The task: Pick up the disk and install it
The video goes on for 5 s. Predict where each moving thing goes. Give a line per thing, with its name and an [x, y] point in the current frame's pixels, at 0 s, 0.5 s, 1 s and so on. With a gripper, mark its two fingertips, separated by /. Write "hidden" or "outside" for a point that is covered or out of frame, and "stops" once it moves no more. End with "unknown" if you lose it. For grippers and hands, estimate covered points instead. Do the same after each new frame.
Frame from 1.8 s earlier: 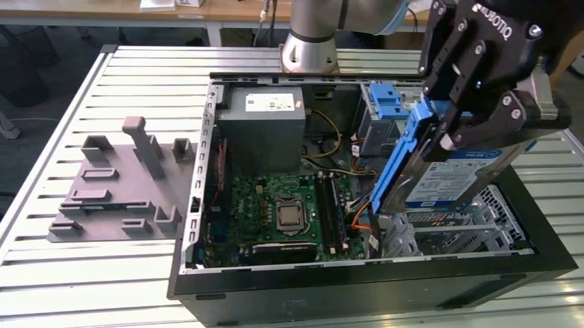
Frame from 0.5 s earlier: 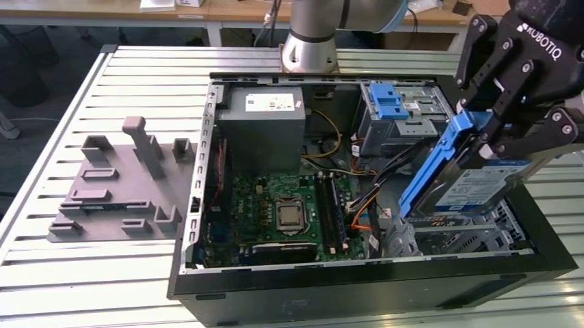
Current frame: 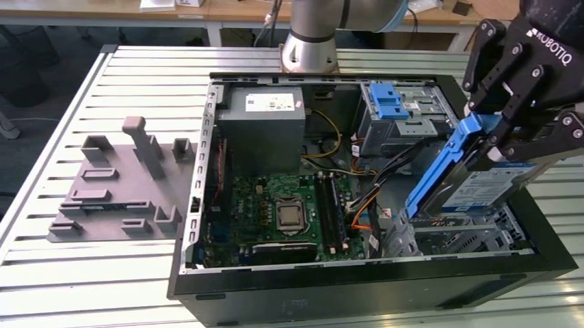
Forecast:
hard disk in blue caddy: [493, 169] [495, 171] [495, 174] [493, 176] [491, 178] [489, 180] [488, 181] [486, 183] [466, 203] [440, 229] [440, 229]
gripper: [461, 142]/[473, 164] [468, 144]/[480, 166] [466, 147]/[478, 169] [464, 150]/[476, 171] [463, 151]/[474, 173] [461, 153]/[472, 175] [459, 157]/[470, 179] [458, 160]/[468, 182] [456, 163]/[466, 186] [451, 162]/[466, 194] [449, 170]/[461, 196]

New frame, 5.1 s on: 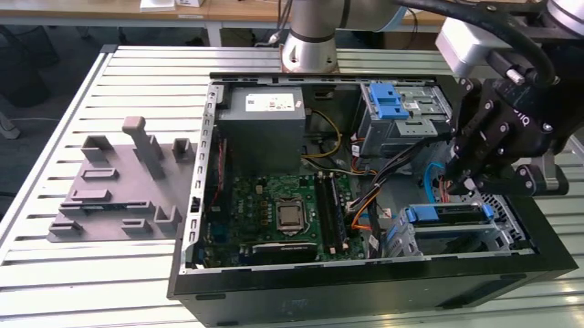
gripper: [449, 172]/[460, 195] [450, 183]/[453, 190] [450, 189]/[450, 189] [448, 191]/[448, 191] [446, 193]/[447, 193] [446, 194]/[446, 194] [453, 194]/[454, 194] [466, 193]/[467, 193] [478, 191]/[478, 192] [484, 188]/[484, 188] [486, 182]/[486, 182]

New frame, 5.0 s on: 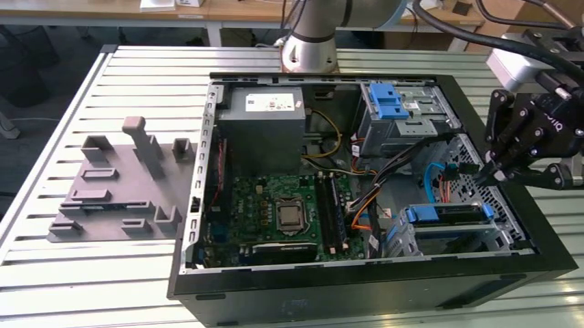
gripper: [486, 182]/[486, 182] [484, 177]/[484, 178] [480, 172]/[480, 172] [476, 165]/[476, 165] [471, 160]/[475, 166] [470, 158]/[476, 169] [468, 157]/[474, 170] [467, 159]/[473, 172] [465, 159]/[471, 171] [466, 162]/[468, 168] [466, 164]/[468, 168]

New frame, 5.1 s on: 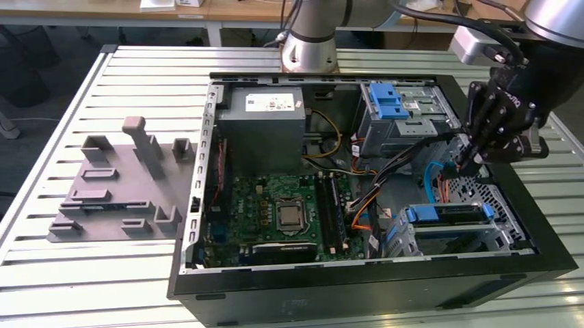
black power cable connector: [467, 169] [470, 172] [468, 173] [469, 177] [470, 181] [469, 183] [470, 186] [470, 189] [470, 192] [471, 196] [472, 199]
gripper: [467, 165]/[469, 168] [469, 169]/[471, 173] [467, 167]/[469, 170] [468, 170]/[470, 174] [470, 175]/[472, 179] [469, 177]/[471, 181] [469, 178]/[471, 182] [470, 184]/[472, 188] [470, 185]/[472, 190] [472, 190]/[474, 194] [473, 192]/[474, 197]

